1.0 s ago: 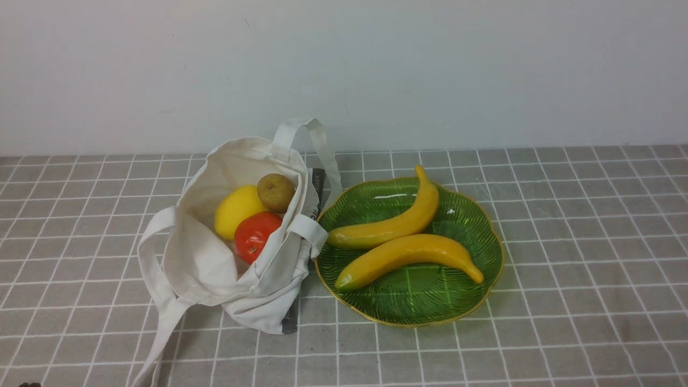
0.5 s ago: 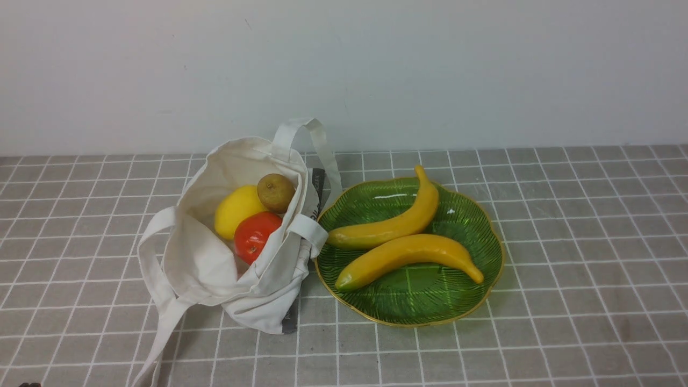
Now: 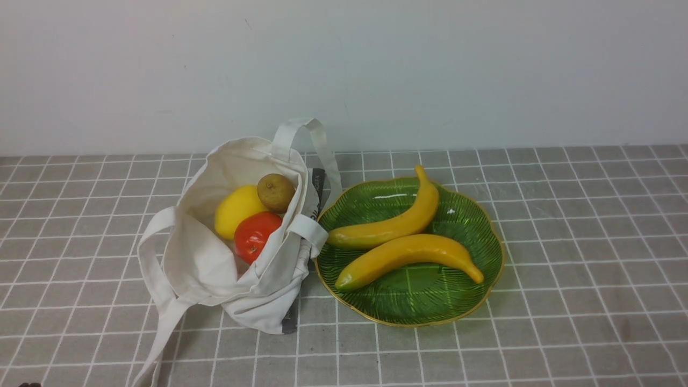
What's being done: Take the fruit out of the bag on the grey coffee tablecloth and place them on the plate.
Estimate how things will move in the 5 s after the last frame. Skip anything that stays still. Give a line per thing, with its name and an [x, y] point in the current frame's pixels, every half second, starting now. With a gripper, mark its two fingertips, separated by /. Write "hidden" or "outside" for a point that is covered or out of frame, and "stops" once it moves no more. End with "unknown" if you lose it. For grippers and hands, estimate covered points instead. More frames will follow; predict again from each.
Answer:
brown kiwi-like fruit: [276, 192] [276, 192] [276, 192] [276, 192] [276, 192] [276, 192] hidden hidden hidden [319, 214] [380, 259]
robot's left gripper: outside outside outside [52, 323]/[52, 323] [155, 316]/[155, 316] [215, 209]/[215, 209] [254, 192]/[267, 197] [260, 185]/[292, 197] [261, 189]/[287, 200] [221, 145]/[258, 151] [359, 251]/[391, 256]

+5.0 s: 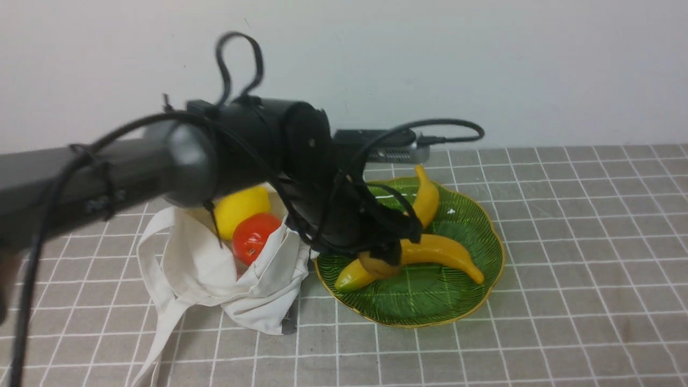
brown kiwi-like fruit: [380, 259] [440, 272] [448, 273] stops
robot's left gripper: [359, 251]/[391, 256] [381, 246]/[433, 250] [333, 171]/[334, 171] [138, 227]/[138, 227] [64, 356]/[64, 356] [62, 356]/[62, 356] [77, 381]/[77, 381] [40, 386]/[40, 386] outside stops

